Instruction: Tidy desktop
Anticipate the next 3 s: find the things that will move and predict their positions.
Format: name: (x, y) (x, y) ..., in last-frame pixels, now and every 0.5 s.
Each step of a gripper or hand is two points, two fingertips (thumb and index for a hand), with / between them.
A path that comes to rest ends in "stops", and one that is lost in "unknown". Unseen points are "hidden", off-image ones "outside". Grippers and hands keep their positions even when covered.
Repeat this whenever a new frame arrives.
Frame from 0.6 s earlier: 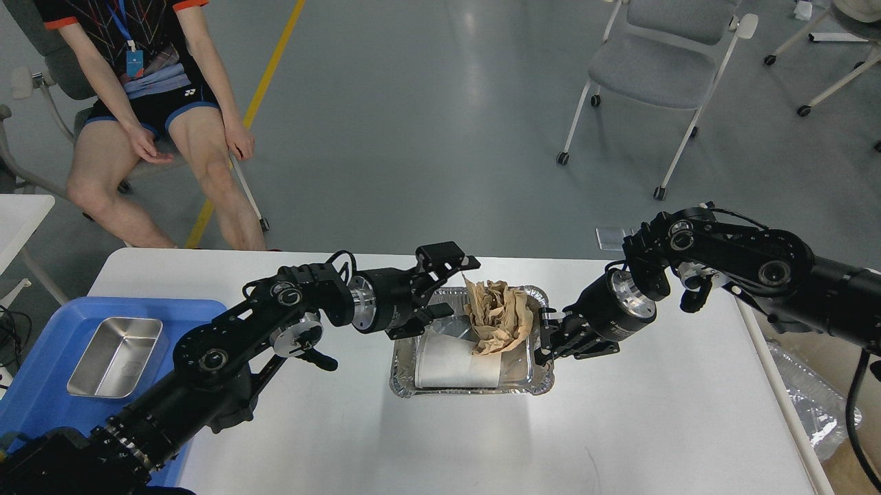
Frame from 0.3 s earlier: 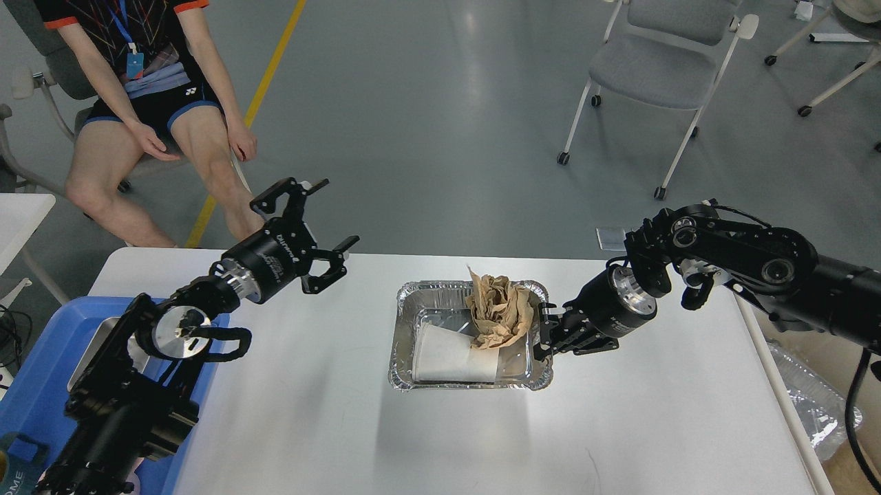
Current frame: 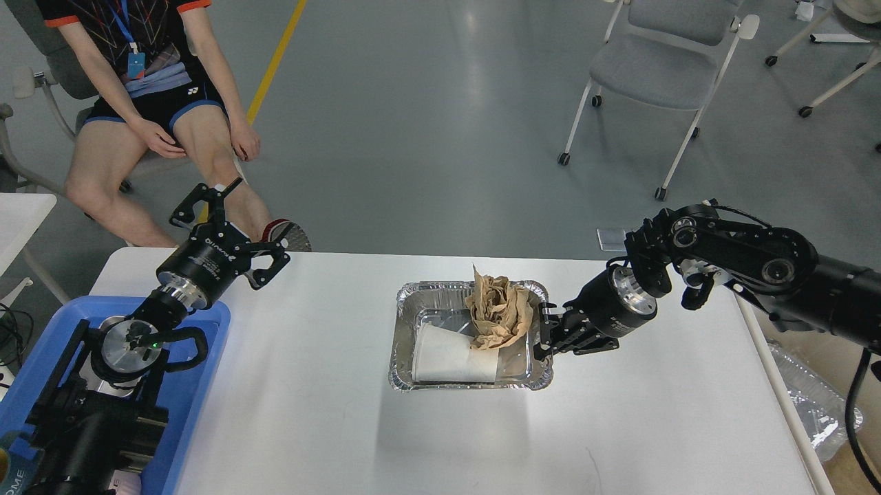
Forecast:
aluminium foil tray: (471, 336) (555, 291) (684, 278) (845, 288) (849, 364) (833, 417) (833, 417)
crumpled brown paper: (500, 309) (588, 268) hidden hidden hidden (844, 446) (844, 444)
white paper cup: (454, 355) (532, 305) (665, 287) (836, 290) hidden hidden hidden
hand on the left: (175, 143)/(184, 153) (175, 142)/(180, 155) (179, 131)/(182, 143) (186, 112)/(190, 122) (173, 118)/(177, 129) (169, 122)/(172, 133) (164, 124)/(168, 133)
hand on the right: (237, 150)/(246, 161) (243, 153)/(253, 165) (247, 154)/(257, 166) (251, 155)/(260, 166) (233, 184)/(248, 199) (215, 203)/(233, 223) (215, 202)/(235, 221)
robot's left gripper: (230, 189)/(277, 226) (232, 221)/(277, 255) (248, 225)/(291, 261) (255, 230)/(297, 265) (253, 233)/(295, 268) (278, 228)/(315, 267) (275, 231)/(312, 270)
robot's right gripper: (532, 354)/(532, 354) (596, 319)/(596, 319) (787, 296)/(787, 296) outside outside outside (806, 141)/(757, 184)

